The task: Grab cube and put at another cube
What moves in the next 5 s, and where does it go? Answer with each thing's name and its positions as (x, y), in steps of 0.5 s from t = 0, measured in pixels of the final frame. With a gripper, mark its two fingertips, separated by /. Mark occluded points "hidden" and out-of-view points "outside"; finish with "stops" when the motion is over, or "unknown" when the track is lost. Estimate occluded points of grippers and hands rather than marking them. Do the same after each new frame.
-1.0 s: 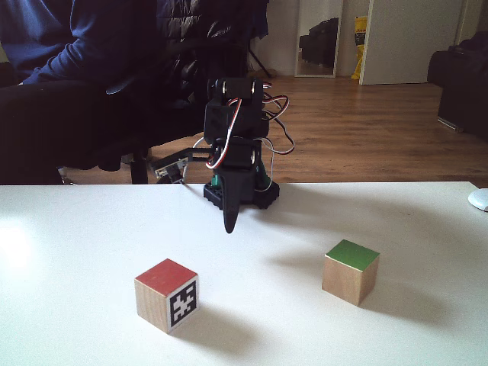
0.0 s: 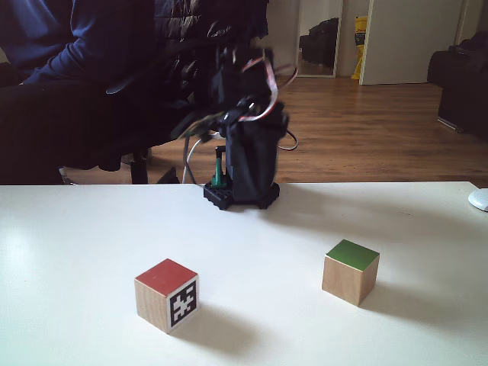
green-topped wooden cube: (351, 271) (351, 271) (351, 271) (351, 271) (351, 271) (350, 271) (347, 271) (340, 256) (297, 222) (173, 204) (153, 212)
black robot gripper: (259, 201)/(252, 199) (326, 198)/(278, 198) (370, 226)/(305, 218) (385, 257)/(323, 242) (389, 274)/(332, 258) (382, 280)/(329, 263) (370, 285)/(327, 265) (360, 270)/(320, 250) (314, 233)/(282, 216) (172, 213)/(180, 201) (150, 224)/(160, 208)

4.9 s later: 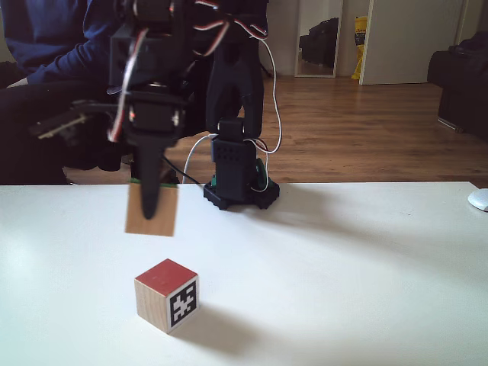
green-topped wooden cube: (152, 207) (158, 228) (165, 249) (167, 255) stops
black robot gripper: (149, 219)/(159, 204) (155, 243)/(164, 223) (161, 267)/(170, 242) (164, 274)/(172, 248) (163, 271)/(171, 245) (158, 269)/(170, 240) (186, 182)/(194, 168) (216, 122)/(220, 124) (239, 188)/(239, 183) (247, 237)/(247, 230) (249, 237)/(248, 231)

